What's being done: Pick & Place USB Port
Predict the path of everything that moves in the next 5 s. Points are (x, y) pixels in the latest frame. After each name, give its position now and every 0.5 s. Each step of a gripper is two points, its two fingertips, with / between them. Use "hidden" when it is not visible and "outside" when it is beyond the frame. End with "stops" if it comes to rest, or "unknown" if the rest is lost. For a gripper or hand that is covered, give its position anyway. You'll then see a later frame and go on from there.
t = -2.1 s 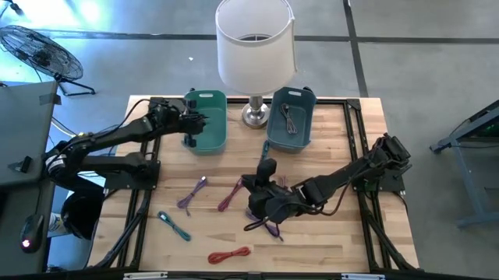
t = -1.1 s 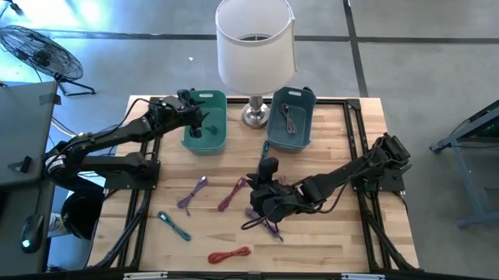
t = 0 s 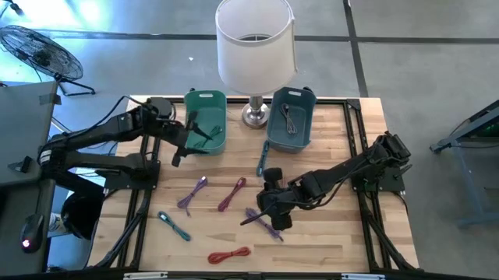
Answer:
purple coiled USB cable: (264, 223) (264, 223) (264, 223) (264, 223) (264, 223) (263, 223) (263, 223) (260, 214) (257, 190) (256, 181) (247, 182)
robot's left gripper: (214, 141)/(209, 152) (216, 152)/(210, 163) (215, 160)/(208, 171) (213, 162)/(206, 173) (212, 163)/(204, 174) (211, 164)/(203, 174) (211, 164)/(205, 174) (221, 164)/(215, 175) (228, 153)/(225, 165) (239, 151)/(236, 164) (237, 159)/(233, 171)
robot's right gripper: (262, 206)/(260, 195) (262, 217)/(263, 206) (262, 223)/(264, 213) (260, 231)/(262, 221) (261, 230)/(264, 220) (263, 230)/(266, 220) (265, 222)/(265, 221) (262, 216)/(262, 216) (262, 187)/(262, 187) (264, 179)/(264, 178) (261, 182)/(261, 182)

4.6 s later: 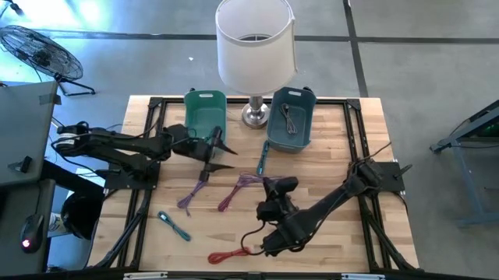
purple coiled USB cable: (257, 180) (244, 182) (232, 185) (224, 184) (223, 182) (223, 179) (217, 166) (205, 145) (199, 130) (197, 120) (197, 117)
robot's left gripper: (238, 155)/(235, 168) (236, 160)/(232, 173) (231, 171)/(225, 183) (228, 176)/(223, 187) (229, 174)/(224, 185) (228, 178)/(227, 178) (226, 166)/(226, 167) (208, 141)/(208, 142) (202, 130)/(202, 130) (198, 119)/(198, 119) (201, 110)/(201, 111)
robot's right gripper: (265, 178)/(265, 178) (253, 186)/(253, 185) (237, 184)/(237, 183) (231, 183)/(232, 182) (231, 180)/(231, 180) (231, 181)/(231, 179) (237, 188)/(239, 178) (264, 188)/(267, 180) (275, 192)/(278, 185) stops

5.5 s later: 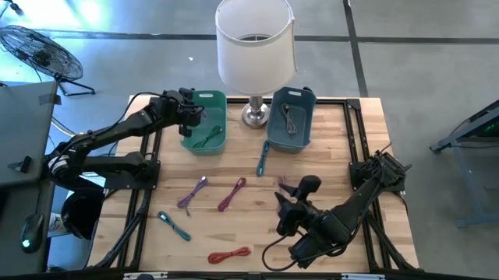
purple coiled USB cable: (199, 115) (203, 126) (207, 131) stops
robot's left gripper: (201, 105)/(201, 110) (201, 103)/(201, 113) (203, 99)/(205, 111) (198, 133)/(194, 146) (210, 146)/(208, 158) (219, 162)/(216, 174) (219, 163)/(216, 175) (225, 171)/(222, 183) (227, 183)/(224, 195) (228, 177)/(227, 189) (235, 184)/(234, 196)
robot's right gripper: (276, 191)/(280, 184) (278, 192)/(281, 184) (279, 193)/(282, 185) (281, 192)/(284, 185) (283, 193)/(285, 186) (283, 192)/(285, 185) (281, 192)/(284, 185) (283, 194)/(285, 187) (286, 197)/(287, 191) (287, 196)/(288, 189) (294, 204)/(294, 197)

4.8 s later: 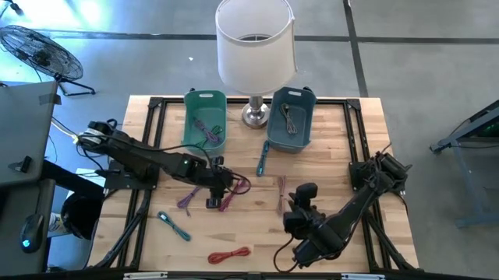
magenta coiled USB cable: (232, 194) (232, 194) (232, 194) (232, 194) (232, 194) (232, 194) (232, 194) (232, 194) (232, 193) (246, 191) (260, 197)
robot's left gripper: (229, 180)/(229, 191) (235, 185)/(234, 197) (235, 184)/(235, 195) (230, 183)/(232, 194) (228, 187)/(230, 197) (230, 188)/(232, 198) (229, 190)/(232, 200) (230, 190)/(232, 198) (228, 192)/(228, 193) (240, 194)/(240, 195) (269, 191)/(268, 192)
robot's right gripper: (290, 200)/(290, 193) (296, 206)/(297, 199) (295, 206)/(296, 199) (295, 208)/(296, 201) (295, 209)/(296, 201) (296, 210)/(297, 203) (297, 214)/(298, 207) (299, 219)/(300, 212) (299, 222)/(300, 215) (301, 228)/(301, 220) (302, 221)/(306, 214)

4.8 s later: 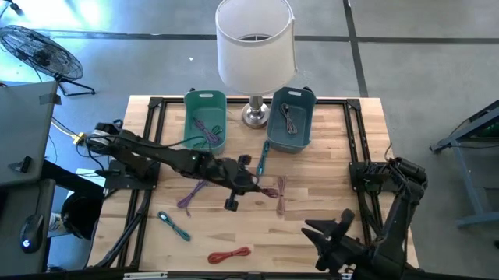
magenta coiled USB cable: (261, 190) (258, 208) (256, 216) (256, 219) (256, 220) (256, 218) (271, 203) (296, 159) (317, 112) hidden hidden
robot's left gripper: (260, 190)/(260, 191) (262, 209)/(262, 210) (260, 214)/(260, 215) (258, 217)/(258, 218) (260, 219)/(259, 219) (260, 219)/(259, 219) (267, 211)/(259, 220) (260, 200)/(251, 213) (253, 200)/(243, 212) (249, 202)/(239, 214) (246, 204)/(237, 216)
robot's right gripper: (302, 228)/(305, 221) (299, 210)/(303, 201) (269, 237)/(269, 227) (264, 237)/(262, 227) (256, 237)/(253, 226) (253, 233)/(253, 230) (258, 222)/(258, 222) (308, 152)/(308, 152) (312, 108)/(312, 108) (295, 111)/(295, 111) (292, 112)/(297, 106)

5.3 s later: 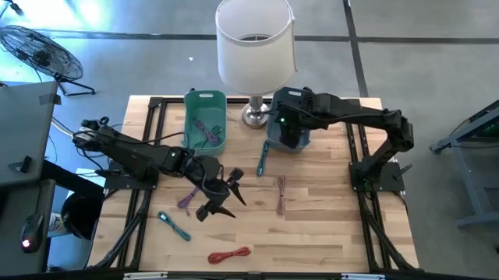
light pink coiled USB cable: (281, 195) (281, 195) (281, 195) (281, 195) (281, 195) (281, 195) (281, 195) (281, 195) (285, 197) hidden (281, 242)
robot's left gripper: (246, 206)/(236, 217) (245, 202)/(236, 213) (245, 199)/(236, 210) (244, 200)/(236, 211) (244, 201)/(236, 212) (244, 200)/(236, 212) (244, 200)/(235, 212) (242, 205)/(233, 216) (242, 206)/(233, 217) (247, 192)/(241, 203) (258, 205)/(250, 214)
robot's right gripper: (290, 125)/(296, 115) (291, 180)/(288, 169) (289, 203)/(281, 195) (289, 202)/(282, 195) (287, 208)/(280, 202) (287, 207)/(279, 201) (286, 206)/(279, 201) (290, 206)/(284, 201) (283, 203)/(283, 202) (284, 196)/(284, 196) (281, 235)/(281, 235)

